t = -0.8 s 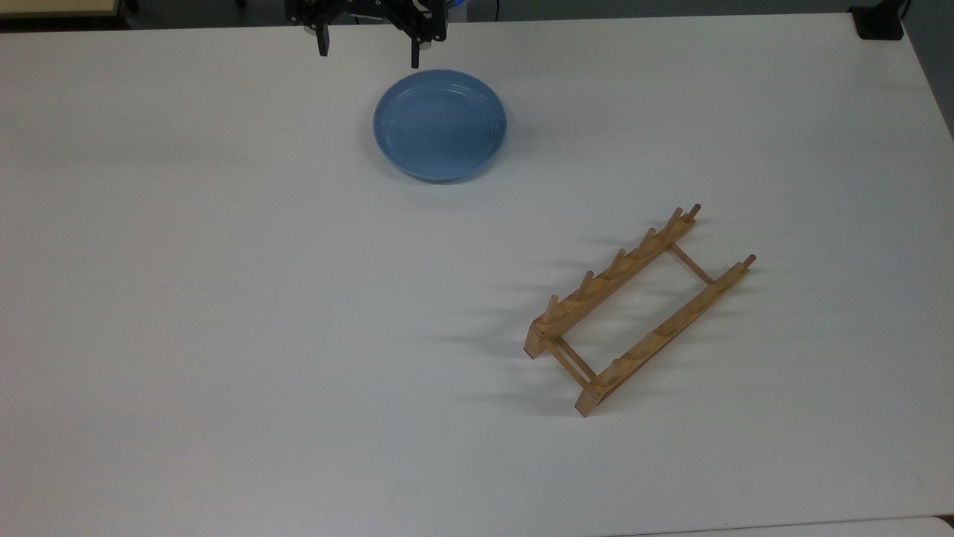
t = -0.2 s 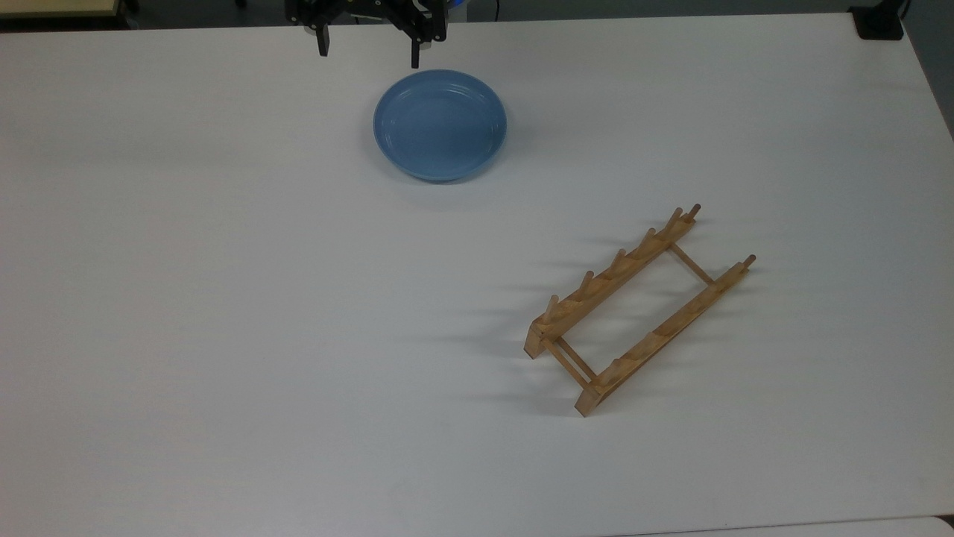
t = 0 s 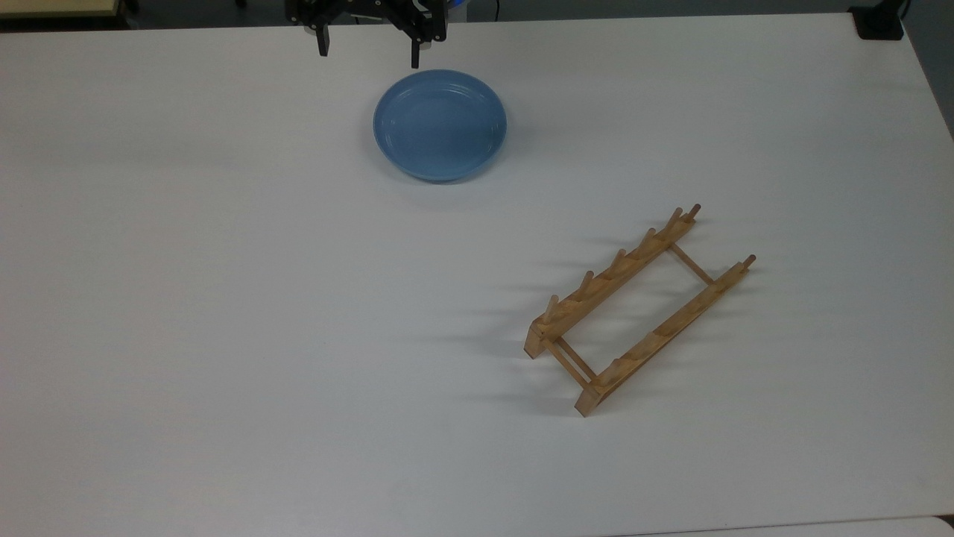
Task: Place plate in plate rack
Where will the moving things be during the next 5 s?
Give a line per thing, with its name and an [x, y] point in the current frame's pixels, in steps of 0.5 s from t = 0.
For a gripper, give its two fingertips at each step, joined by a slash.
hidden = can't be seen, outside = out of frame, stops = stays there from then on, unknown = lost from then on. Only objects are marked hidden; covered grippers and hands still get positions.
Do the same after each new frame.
blue plate: [440, 127] [440, 127] [440, 127] [440, 127] [440, 127] [437, 124] [430, 122] [439, 133] [498, 146] [597, 190] [647, 240]
gripper: [329, 50]/[412, 61] [330, 51]/[412, 61] [340, 75]/[416, 66] [355, 109]/[412, 83] [355, 141]/[396, 119] [369, 143]/[385, 134] [375, 142]/[378, 141] [364, 147]/[367, 146] [402, 138]/[406, 138] [506, 151]/[511, 151] [555, 182]/[560, 184]

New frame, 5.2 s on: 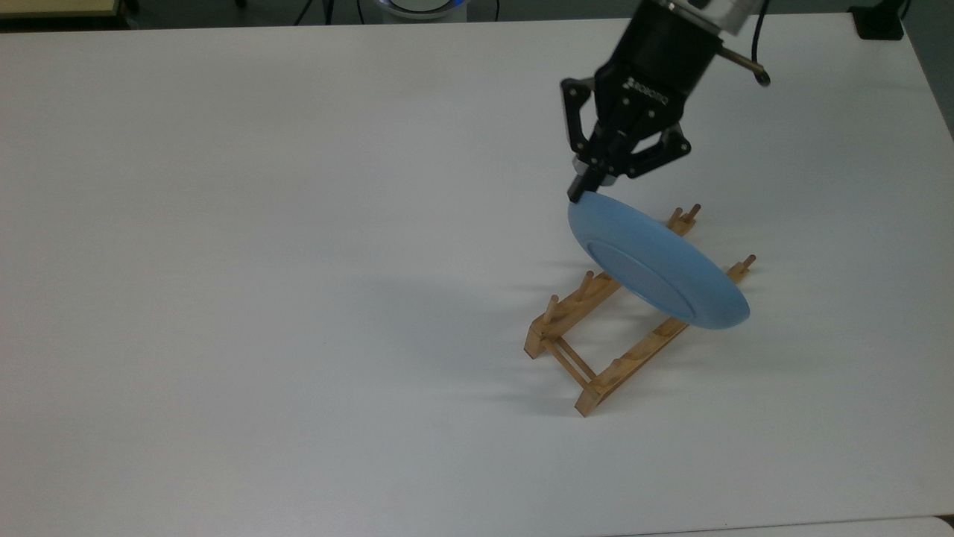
blue plate: [659, 260] [677, 270] [676, 264] [665, 267] [638, 264] [618, 275] [628, 287] stops
gripper: [573, 199]/[577, 201] [596, 210]/[600, 212] [598, 207]/[602, 209] [590, 206]/[594, 209] [568, 196]/[571, 199] [564, 207]/[571, 212] [560, 212]/[585, 230] [562, 192]/[625, 236] [559, 158]/[637, 194] [432, 95]/[519, 112] [310, 10]/[397, 14]

